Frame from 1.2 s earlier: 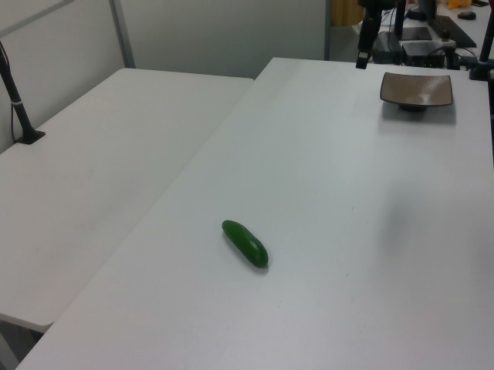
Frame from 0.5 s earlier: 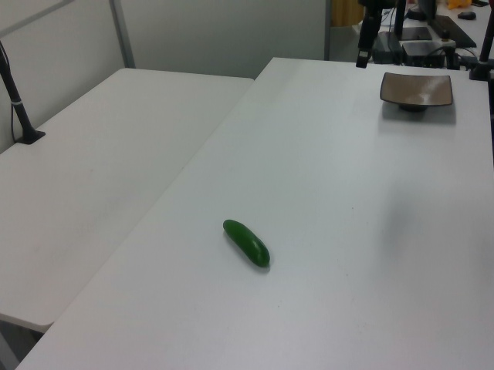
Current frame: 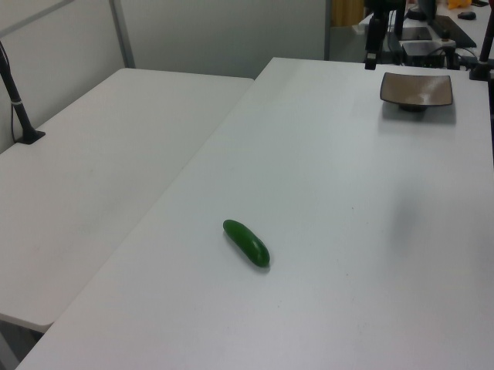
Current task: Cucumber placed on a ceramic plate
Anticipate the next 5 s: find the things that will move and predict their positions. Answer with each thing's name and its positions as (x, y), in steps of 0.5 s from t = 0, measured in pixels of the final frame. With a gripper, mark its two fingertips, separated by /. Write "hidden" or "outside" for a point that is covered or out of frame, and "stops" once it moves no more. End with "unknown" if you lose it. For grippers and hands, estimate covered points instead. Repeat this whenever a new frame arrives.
green cucumber: (247, 243) (247, 243) (247, 243) (247, 243) (247, 243) (247, 243) (247, 243) (247, 243) (246, 243) (245, 238) (259, 199)
gripper: (375, 58)/(370, 70) (375, 71)/(350, 80) (337, 108)/(307, 114) (293, 163)/(260, 166) (265, 201)/(234, 202) (250, 220)/(220, 223) (250, 225)/(221, 234) (251, 231)/(226, 245) (243, 238)/(231, 246) (242, 235)/(230, 243) (254, 196)/(242, 203)

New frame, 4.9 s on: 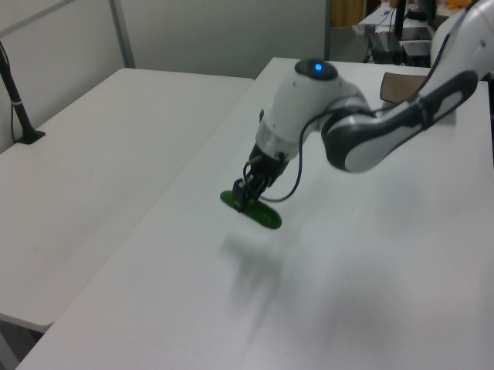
green cucumber: (252, 210) (301, 139) (343, 72) (382, 45) (403, 53) (413, 69) (416, 83) (415, 91) stops
gripper: (250, 204)/(237, 211) (293, 141)/(285, 149) (334, 72)/(333, 79) (372, 43)/(372, 49) (403, 50)/(403, 56) (404, 67)/(403, 75) (410, 77)/(410, 84) (411, 70)/(411, 82) (434, 23)/(440, 32) (429, 7)/(424, 12) (402, 32)/(395, 42)

